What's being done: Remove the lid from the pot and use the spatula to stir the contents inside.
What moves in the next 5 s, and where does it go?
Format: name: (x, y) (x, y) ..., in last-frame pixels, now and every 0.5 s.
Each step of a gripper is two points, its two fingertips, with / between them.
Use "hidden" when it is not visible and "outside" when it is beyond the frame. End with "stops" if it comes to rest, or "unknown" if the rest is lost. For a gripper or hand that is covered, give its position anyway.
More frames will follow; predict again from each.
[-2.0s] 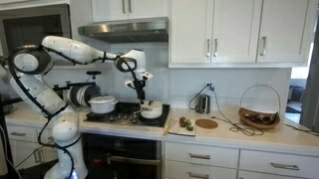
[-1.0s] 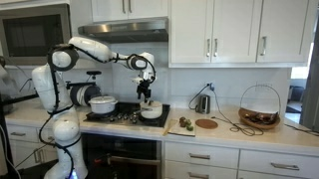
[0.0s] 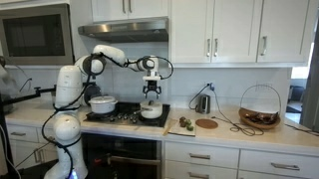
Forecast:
cream pot lid with dark knob: (151, 104) (151, 104) (151, 104) (151, 104) (151, 104) (151, 104) (151, 104) (151, 104) (150, 102) (147, 100) (144, 99)
gripper: (157, 99)/(147, 99) (157, 100)/(147, 100) (156, 101)/(146, 100) (155, 101)/(146, 100) (154, 102)/(145, 102) (154, 103)/(146, 102) (152, 103)/(149, 103) (152, 103)/(149, 103) (152, 101)/(149, 101) (149, 97)/(146, 97) (145, 96)/(143, 96)

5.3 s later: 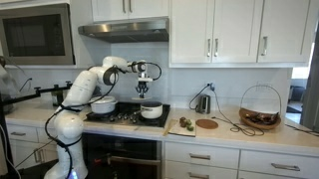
cream pot lid with dark knob: (142, 98) (139, 99) (137, 100) (135, 101) (135, 102) (137, 103) (138, 104) (139, 105) stops
gripper: (143, 97)/(141, 97) (141, 98)/(139, 98) (139, 99)/(137, 98) (136, 99)/(134, 99) (136, 102)/(134, 102) (138, 103)/(136, 103) (140, 102)/(138, 103) (141, 104)/(139, 104) stops

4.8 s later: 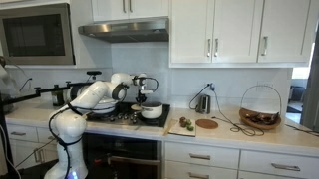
gripper: (141, 106)/(140, 106) (142, 106)/(139, 107) (144, 104)/(138, 105) (146, 100)/(138, 101) (148, 93)/(140, 94) (150, 91)/(141, 91) (152, 88)/(143, 87) (156, 86)/(147, 85) (158, 86)/(150, 84) (158, 86)/(149, 84) (160, 89)/(151, 87)

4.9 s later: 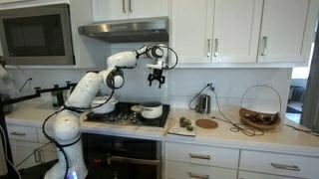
gripper: (159, 88)/(150, 86) (164, 91)/(155, 88) (167, 95)/(158, 92) (170, 99)/(162, 95) (167, 102)/(158, 98) (165, 104)/(157, 100) (166, 107)/(157, 103) (170, 115)/(160, 110) (168, 124)/(157, 118) (165, 131)/(153, 126) (165, 136)/(153, 132)

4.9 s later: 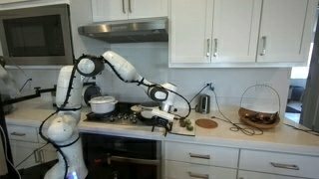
gripper: (165, 136)/(153, 132) (164, 136)/(153, 133) (163, 136)/(151, 134) (162, 134)/(150, 132) (162, 133)/(150, 132) (163, 134)/(151, 133) (166, 133)/(154, 132) (168, 130)/(156, 129) (171, 131)/(159, 130) (175, 134)/(163, 133) (177, 137)/(166, 136)

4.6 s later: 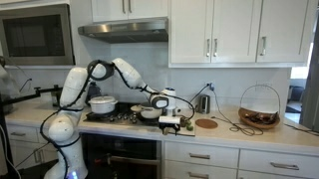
wooden spatula: (170, 126) (170, 126) (170, 126) (171, 126) (171, 126) (171, 126) (170, 125) (168, 123) (168, 119) (167, 111) (169, 102)
gripper: (176, 135)/(164, 134) (178, 138)/(166, 136) (177, 138)/(168, 137) (177, 137)/(166, 136) (176, 135)/(167, 134) (172, 134)/(168, 134) (170, 135)/(166, 134) (168, 131)/(165, 130) (168, 124)/(165, 124) (169, 116)/(165, 116) (168, 105)/(164, 105)

